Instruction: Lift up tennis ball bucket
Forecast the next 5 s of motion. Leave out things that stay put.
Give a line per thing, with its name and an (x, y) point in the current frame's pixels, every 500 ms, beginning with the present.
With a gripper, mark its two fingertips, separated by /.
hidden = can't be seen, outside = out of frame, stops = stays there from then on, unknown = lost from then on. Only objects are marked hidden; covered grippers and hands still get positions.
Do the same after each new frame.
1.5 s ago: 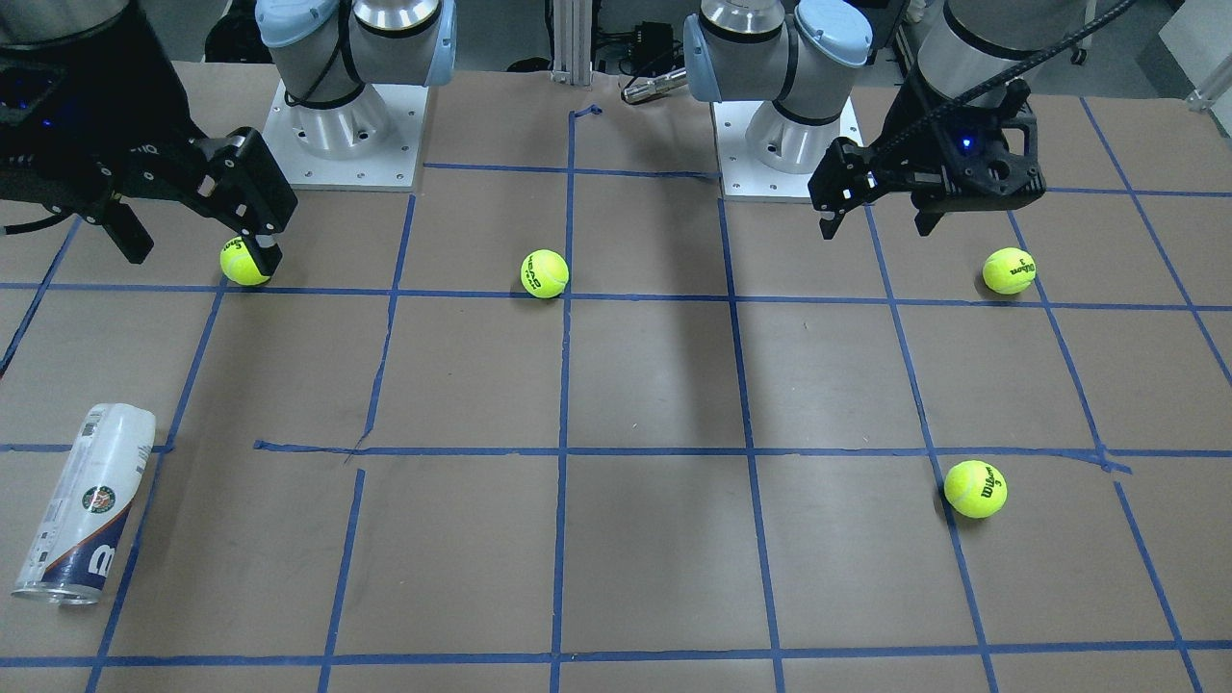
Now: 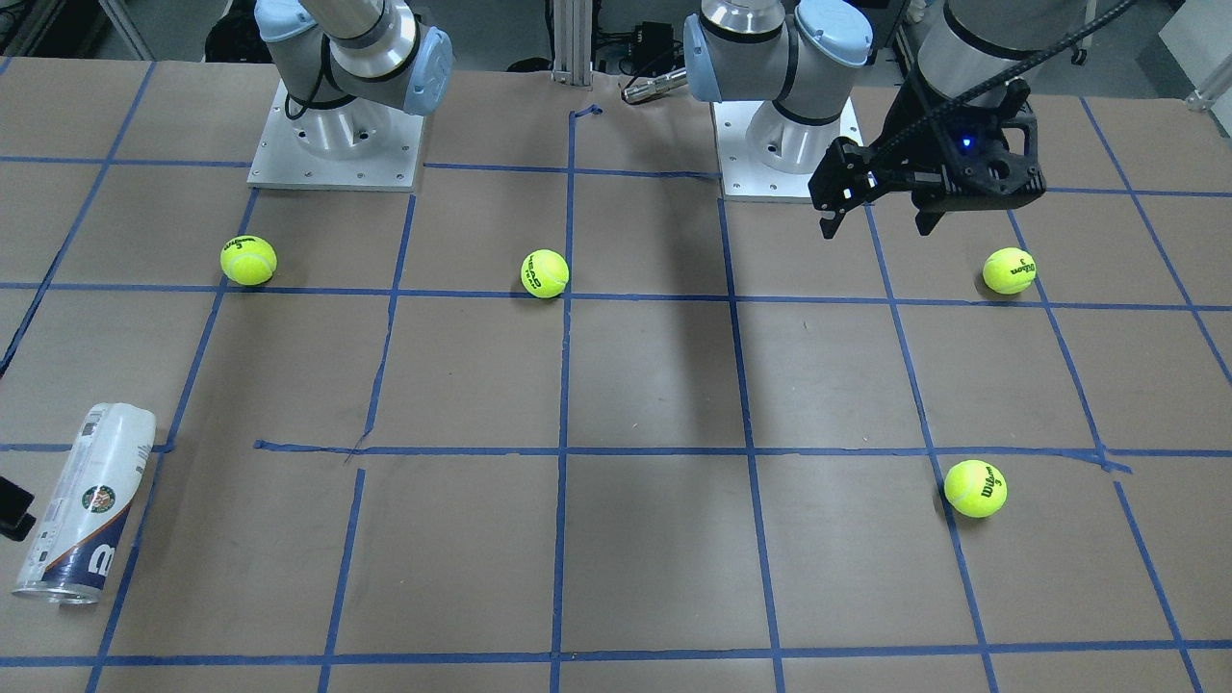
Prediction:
clear tennis ball can with white label: (87, 502) (88, 502) (89, 502) (98, 502) (99, 502) (101, 502) (102, 502) (99, 498) (89, 486) (111, 464) (277, 467)
robot's left gripper: (916, 229)/(829, 233) (916, 229)/(829, 233) (917, 229)/(829, 233) (917, 229)/(829, 233) (924, 228)/(836, 233) (925, 228)/(837, 234) (926, 228)/(837, 234) (929, 228)/(840, 233) (930, 228)/(841, 233) (938, 228)/(849, 233) (967, 224)/(877, 232)
robot's right gripper: (26, 525)/outside (30, 591)/outside (75, 602)/(1, 583) (118, 600)/(41, 596) (122, 593)/(41, 599) (118, 580)/(37, 587) (125, 581)/(49, 588) (124, 581)/(51, 588) (113, 569)/(46, 576) (216, 533)/(138, 550) (426, 480)/(358, 521)

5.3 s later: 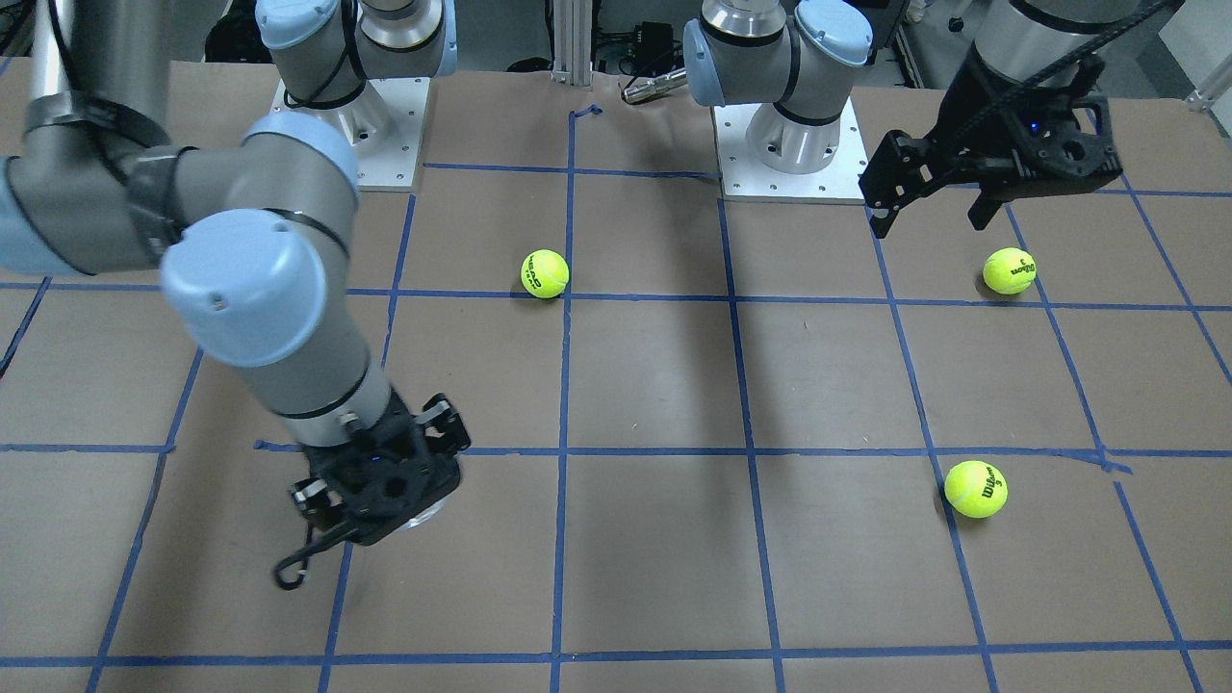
clear tennis ball can with white label: (391, 472) (508, 453) (592, 444) (607, 454) (621, 464) stops
robot's left gripper: (1009, 215)/(918, 224) (1100, 200)/(1007, 208) (1108, 194)/(1016, 202) (1106, 193)/(1015, 200) (1106, 193)/(1015, 201) (1078, 209)/(991, 213) (965, 300)/(898, 294) (858, 385)/(807, 373) (782, 416)/(738, 401) (735, 435)/(692, 419) (696, 440)/(654, 424)
robot's right gripper: (510, 461)/(459, 513) (636, 429)/(625, 483) (682, 414)/(691, 463) (687, 417)/(698, 467) (671, 428)/(673, 492) (545, 425)/(503, 501) (401, 339)/(313, 405) (354, 210)/(251, 262) (249, 218)/(136, 257) (290, 223)/(186, 254) (306, 201)/(195, 209)

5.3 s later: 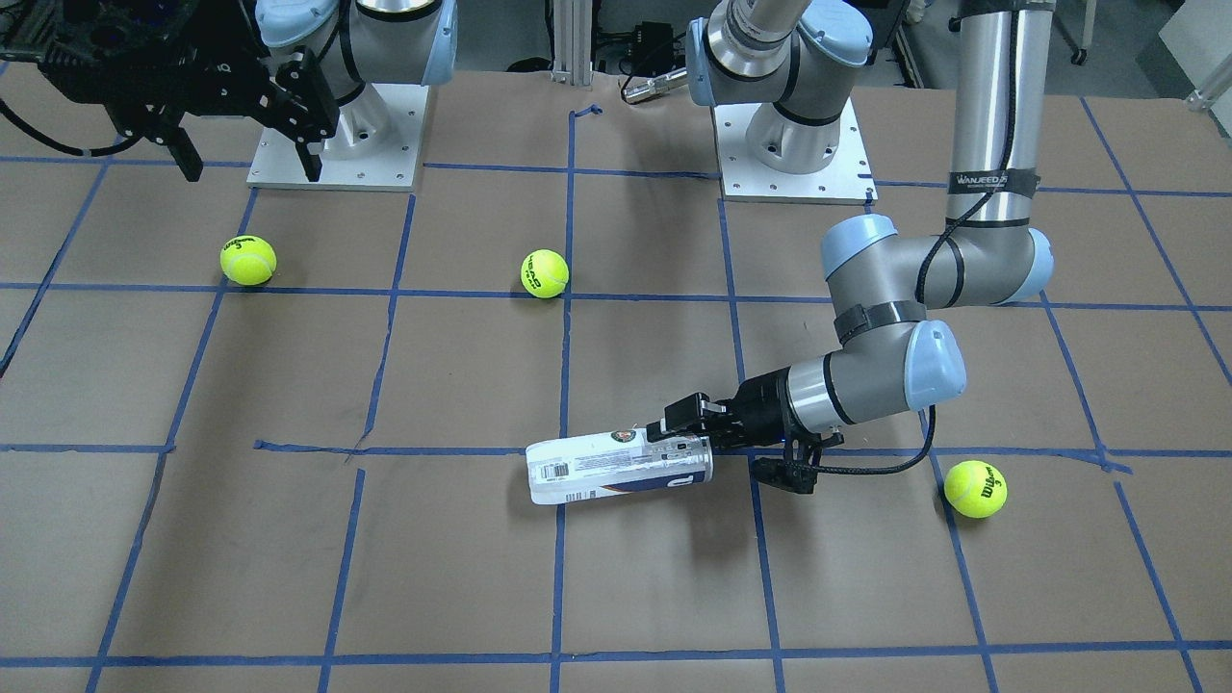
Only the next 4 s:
clear tennis ball can with white label: (620, 466) (654, 486) (689, 506) (724, 526) (716, 525) (705, 523) stops
robot's left gripper: (678, 443)/(646, 432) (667, 474)/(659, 475) (714, 512)/(710, 513) (723, 515)/(718, 515) (689, 518)/(684, 517) (689, 514)/(661, 510) (724, 479)/(630, 468) (872, 374)/(769, 375) (917, 300)/(821, 306)

